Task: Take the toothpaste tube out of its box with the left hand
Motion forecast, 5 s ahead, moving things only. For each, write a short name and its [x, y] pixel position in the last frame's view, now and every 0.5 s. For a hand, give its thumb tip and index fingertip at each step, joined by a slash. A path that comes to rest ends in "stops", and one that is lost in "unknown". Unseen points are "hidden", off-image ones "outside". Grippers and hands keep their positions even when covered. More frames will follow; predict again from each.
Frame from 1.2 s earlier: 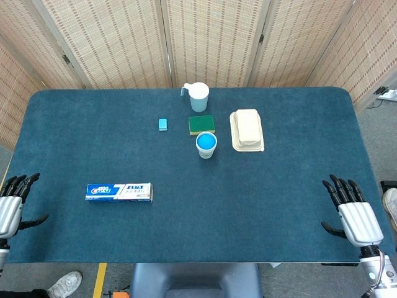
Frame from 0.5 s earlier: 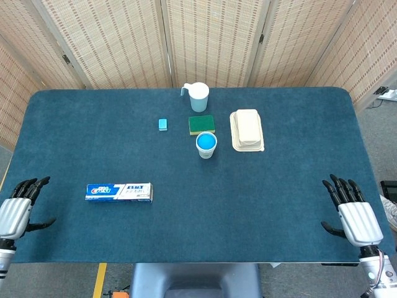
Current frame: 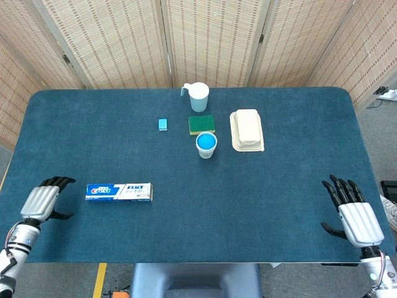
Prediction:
blue and white toothpaste box: [119, 192] [119, 192] [119, 192] [119, 192] [121, 191] [119, 185] [116, 178] [118, 169] [121, 156] [125, 146] [129, 137]
blue and white toothpaste tube: hidden hidden hidden hidden hidden hidden hidden hidden [123, 158] [127, 153] [132, 149]
left robot hand: [73, 214]/[76, 181] [87, 206]/[87, 173] [94, 204]/[94, 174] [97, 202]/[98, 178] [99, 201]/[99, 179] [94, 188]/[99, 165] [90, 176]/[102, 150] [102, 165]/[116, 144] [120, 160]/[136, 142] [126, 151]/[144, 133] [126, 141]/[144, 122]
right robot hand: [321, 223]/[322, 181] [321, 223]/[323, 181] [322, 223]/[323, 181] [323, 222]/[324, 181] [322, 223]/[323, 181] [322, 223]/[324, 181] [320, 224]/[320, 182] [319, 225]/[318, 183] [316, 227]/[315, 185] [314, 227]/[311, 186] [313, 227]/[310, 186]

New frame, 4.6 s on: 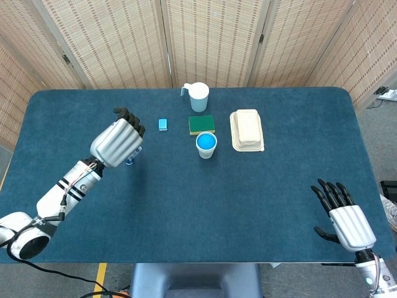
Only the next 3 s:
blue and white toothpaste box: [126, 144] [130, 135] [128, 137] [134, 147] [130, 153] [119, 170] [120, 169]
blue and white toothpaste tube: [128, 152] [133, 148] [159, 171] stops
left robot hand: [127, 150]/[145, 131] [126, 139]/[144, 120] [122, 140]/[138, 120] [122, 147]/[137, 127] [112, 147]/[132, 119] [96, 164]/[115, 127] [60, 209]/[53, 165]

